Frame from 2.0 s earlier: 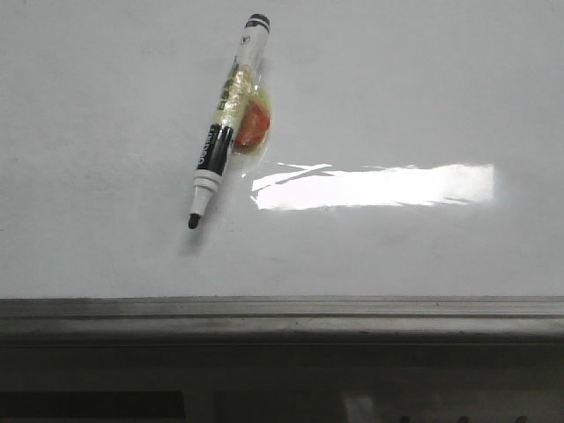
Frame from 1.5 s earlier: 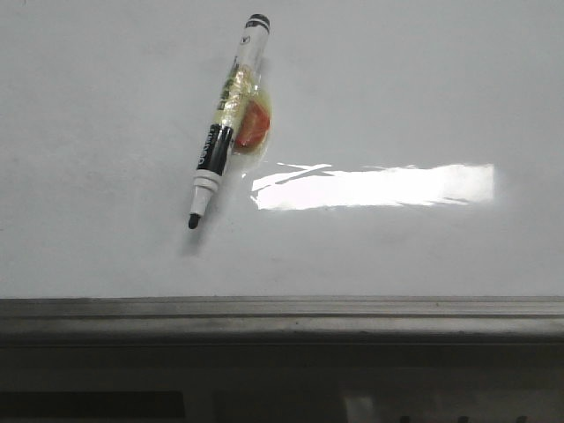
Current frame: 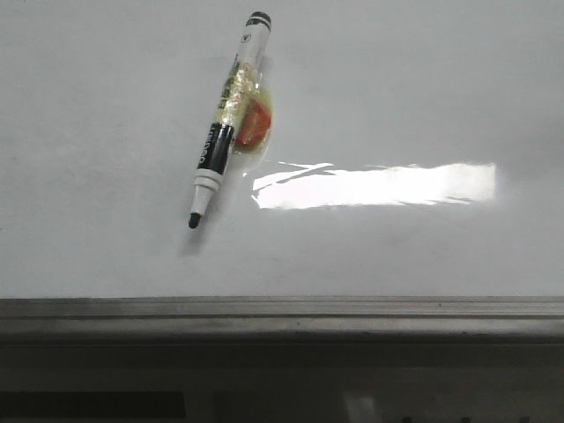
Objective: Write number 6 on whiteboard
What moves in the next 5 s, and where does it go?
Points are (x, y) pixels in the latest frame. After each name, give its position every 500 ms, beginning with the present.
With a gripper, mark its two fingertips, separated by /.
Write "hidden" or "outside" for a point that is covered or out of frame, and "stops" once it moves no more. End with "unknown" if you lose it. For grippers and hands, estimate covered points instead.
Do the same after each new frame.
black-and-white marker with taped red magnet: (229, 121) (229, 121) (229, 121) (232, 79) (235, 26) (231, 61) (226, 56) (222, 12) (221, 9) (299, 11) (402, 10)
left gripper: outside (132, 62)/(79, 102) (210, 111)/(146, 135) (231, 99)/(181, 108) (234, 69)/(205, 64) (218, 173)/(195, 158) (216, 216)/(191, 203) (225, 169)/(198, 164) (224, 161)/(197, 156) outside outside

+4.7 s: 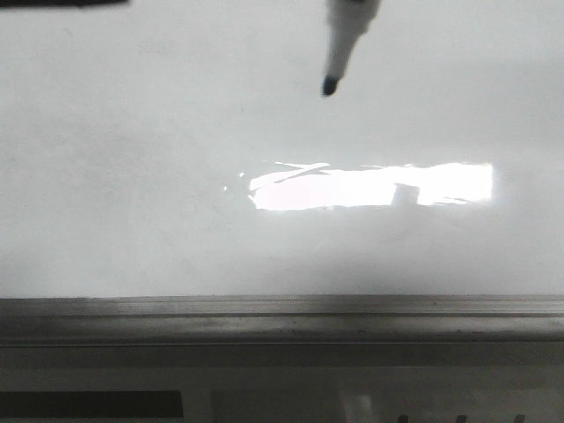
black-and-white marker with taped red magnet: (351, 13) (418, 9) (410, 10) (394, 12) (402, 6) (397, 9) hidden (398, 7) (417, 6) (406, 34) (403, 76)

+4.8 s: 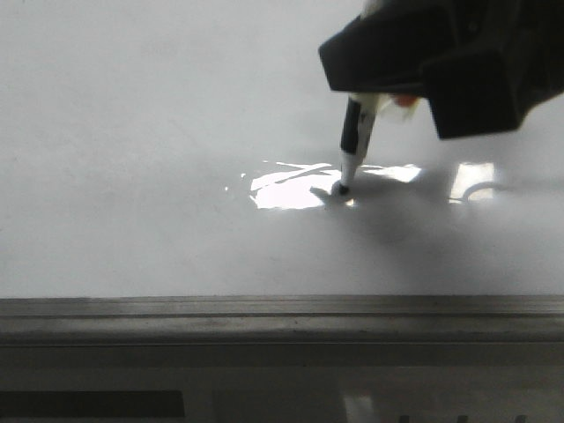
black-and-white marker with taped red magnet: (370, 78) (451, 75) (402, 46) (395, 19) (376, 17) (358, 14) (353, 13) (347, 11) (341, 13) (340, 13) (311, 27)
left gripper: outside outside outside outside outside (354, 162)/(269, 162) (353, 158)/(269, 158) (360, 151)/(279, 154) (378, 127)/(303, 133) (378, 116)/(312, 121) (329, 139)/(283, 133)
right gripper: (330, 67)/(363, 67) (410, 65)/(442, 65) (366, 26)/(398, 30) (354, 4)/(389, 5) outside outside outside outside outside outside outside

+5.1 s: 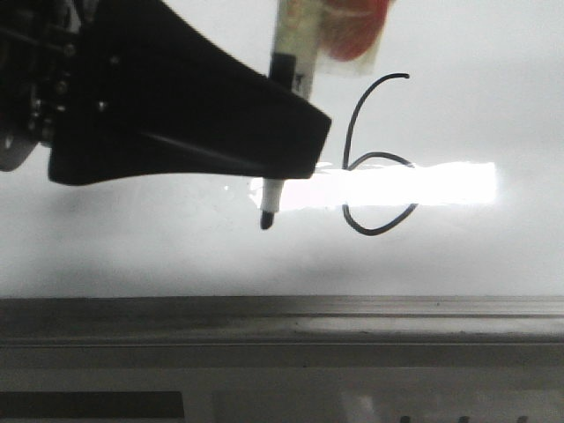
black-and-white marker with taped red magnet: (304, 31) (227, 67) (168, 96) (181, 102) (195, 107) (202, 114) (199, 123) stops
left gripper: (317, 145)/(275, 137) (243, 159)/(204, 156) (186, 169)/(151, 172) (197, 171)/(165, 174) (209, 172)/(178, 175) (225, 172)/(183, 178) (247, 169)/(175, 181) (250, 81)/(137, 101) outside outside outside

